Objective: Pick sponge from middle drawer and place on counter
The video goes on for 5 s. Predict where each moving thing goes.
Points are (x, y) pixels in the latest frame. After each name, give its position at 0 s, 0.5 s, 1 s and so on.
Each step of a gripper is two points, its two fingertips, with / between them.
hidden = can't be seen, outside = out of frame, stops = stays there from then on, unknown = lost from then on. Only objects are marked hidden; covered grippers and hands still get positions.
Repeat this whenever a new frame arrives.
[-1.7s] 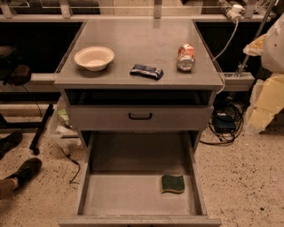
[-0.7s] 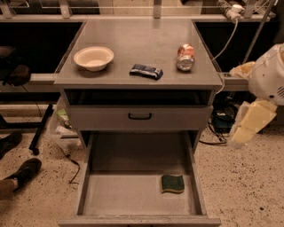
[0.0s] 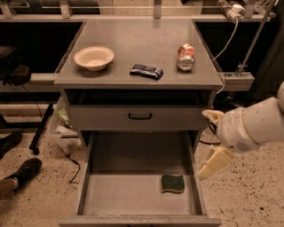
robot gripper: (203, 113)/(201, 179) (196, 115)/(185, 175) (192, 119)/(179, 175) (189, 124)/(178, 176) (188, 133)/(179, 182) (187, 142)/(181, 189) (184, 146)/(180, 192) (181, 151)/(179, 196) (176, 158)/(176, 201) (171, 164)/(172, 204) (167, 170)/(169, 207)

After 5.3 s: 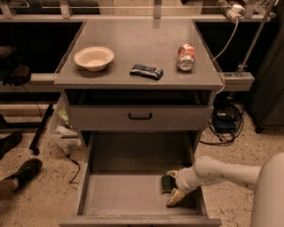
green and yellow sponge: (173, 184) (170, 186) (169, 187) (164, 182) (152, 171) (142, 160) (138, 153) (146, 132) (151, 100) (152, 73) (154, 56)
robot gripper: (167, 173)/(168, 205) (166, 175)/(166, 194) (165, 175)/(165, 195) (158, 171)/(161, 192) (144, 160)/(150, 183) (133, 148)/(141, 172) (130, 140)/(137, 165) (138, 119)/(143, 143) (144, 87)/(146, 110) (147, 59)/(145, 84) (149, 41)/(146, 66)

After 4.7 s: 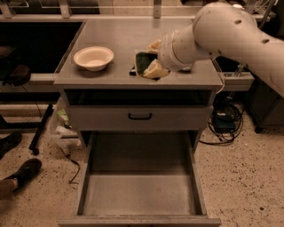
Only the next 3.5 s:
green and yellow sponge: (151, 65) (155, 51) (154, 46) (152, 46) (151, 44) (151, 43) (152, 47) (153, 48)
robot gripper: (147, 49)/(144, 75) (150, 37)/(146, 61) (150, 33)/(145, 56) (148, 33)/(142, 55) (148, 32)/(141, 51) (149, 32)/(141, 49) (150, 35)/(142, 51) (151, 38)/(143, 53)

